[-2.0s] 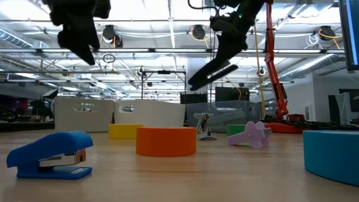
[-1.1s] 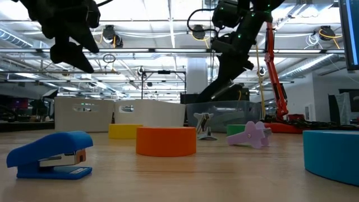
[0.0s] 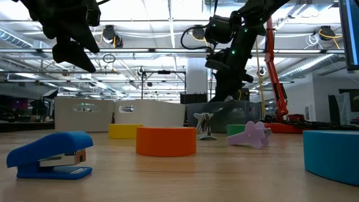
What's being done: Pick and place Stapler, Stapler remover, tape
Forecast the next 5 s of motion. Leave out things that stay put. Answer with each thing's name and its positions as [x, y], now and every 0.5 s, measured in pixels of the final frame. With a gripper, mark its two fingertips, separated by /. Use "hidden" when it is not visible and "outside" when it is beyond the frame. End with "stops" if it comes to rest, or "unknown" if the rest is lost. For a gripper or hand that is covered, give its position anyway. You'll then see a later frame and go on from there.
black stapler: [220, 111] [223, 120] hidden hidden hidden hidden hidden hidden hidden hidden hidden
robot's left gripper: [96, 71]/[99, 53] [98, 72]/[101, 54] [98, 72]/[101, 54] [98, 71]/[101, 54] [109, 62]/[108, 43] [111, 61]/[105, 34] [103, 69]/[98, 44] [103, 70]/[99, 44] [102, 74]/[99, 48] stops
robot's right gripper: [219, 100]/[224, 101] [222, 105]/[228, 106] [221, 87]/[227, 89] [240, 46]/[242, 51] [250, 23]/[248, 32] [266, 40]/[263, 49] [295, 36]/[290, 49] outside outside outside outside

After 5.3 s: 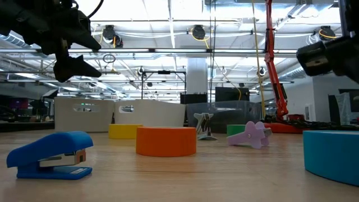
small yellow stapler: hidden hidden hidden hidden hidden [254, 54] [221, 65] [215, 85] [222, 97] hidden hidden
robot's right gripper: outside outside outside outside outside [253, 58]/[250, 60] [210, 59]/[212, 61] [209, 89]/[211, 90] [239, 109]/[241, 108] [246, 110]/[248, 110] [246, 111]/[249, 110]

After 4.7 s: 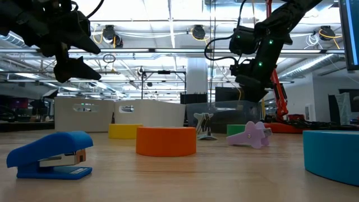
robot's left gripper: [101, 77]/[100, 52] [101, 77]/[100, 52] [101, 77]/[100, 52] [101, 77]/[100, 52] [101, 76]/[99, 52] [101, 76]/[99, 52] [102, 76]/[99, 52] [102, 76]/[98, 53] [102, 76]/[98, 53] [101, 76]/[96, 53] [96, 77]/[86, 53]
robot's right gripper: [246, 111]/[248, 110] [246, 111]/[249, 110] [244, 110]/[248, 109] [232, 85]/[235, 89] [246, 35]/[243, 42] [296, 3]/[292, 14] [338, 40]/[339, 51] [339, 66]/[345, 77] [320, 58]/[325, 69] [314, 69]/[319, 78] [319, 87]/[328, 94]

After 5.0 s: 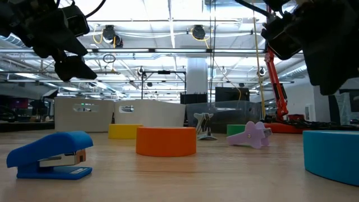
small green stapler: hidden hidden hidden hidden hidden hidden hidden hidden hidden [312, 113] [273, 80]
robot's left gripper: [96, 77]/[86, 53] [97, 76]/[86, 54] [98, 76]/[87, 55] [98, 76]/[87, 55] [98, 76]/[87, 56] [99, 76]/[87, 55] [100, 76]/[89, 57] [102, 77]/[93, 59] stops
robot's right gripper: [319, 87]/[328, 94] [304, 66]/[314, 76] [318, 67]/[330, 82] [320, 76]/[342, 100] [319, 91]/[340, 108] [321, 110]/[344, 125] [319, 122]/[344, 137] [333, 154]/outside [338, 158]/[351, 163] [319, 139]/[327, 143] [271, 71]/[276, 77]

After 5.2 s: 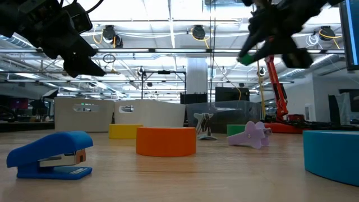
small green stapler: [246, 59] [226, 68] [242, 90] [246, 103] hidden hidden hidden hidden hidden hidden hidden
robot's left gripper: [105, 73]/[95, 53] [106, 71]/[98, 48] [113, 63]/[109, 39] [113, 64]/[111, 40] [113, 64]/[111, 40] [113, 64]/[111, 40] [113, 64]/[111, 40] [112, 63]/[109, 38] [112, 63]/[108, 38] [104, 63]/[101, 29] [68, 56]/[86, 24]
robot's right gripper: [242, 59]/[246, 64] [222, 69]/[225, 72] [242, 95]/[245, 96] [246, 107]/[248, 107] [250, 109]/[252, 110] [249, 109]/[252, 109] [247, 108]/[250, 109] [245, 107]/[251, 109] [232, 64]/[235, 70] [246, 39]/[247, 40] [262, 46]/[262, 47]

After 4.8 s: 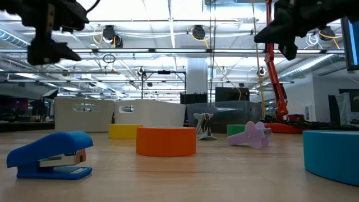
small green stapler: hidden hidden hidden hidden hidden hidden hidden hidden [34, 114] [155, 51] [194, 25]
robot's left gripper: [79, 59]/[87, 22] [30, 54]/[70, 28] outside/[22, 52] outside/[16, 99] outside/[5, 105] outside outside outside [32, 134]/[51, 129] [170, 56]/[178, 48] [219, 14]/[222, 5]
robot's right gripper: [256, 40]/[256, 41] [273, 40]/[272, 41] [277, 32]/[277, 33] [280, 31]/[279, 32] [280, 31]/[280, 32] [280, 32]/[280, 32] [280, 32]/[280, 33] [280, 32]/[280, 33] [280, 32]/[280, 33] [283, 33]/[282, 34] [267, 18]/[263, 26]

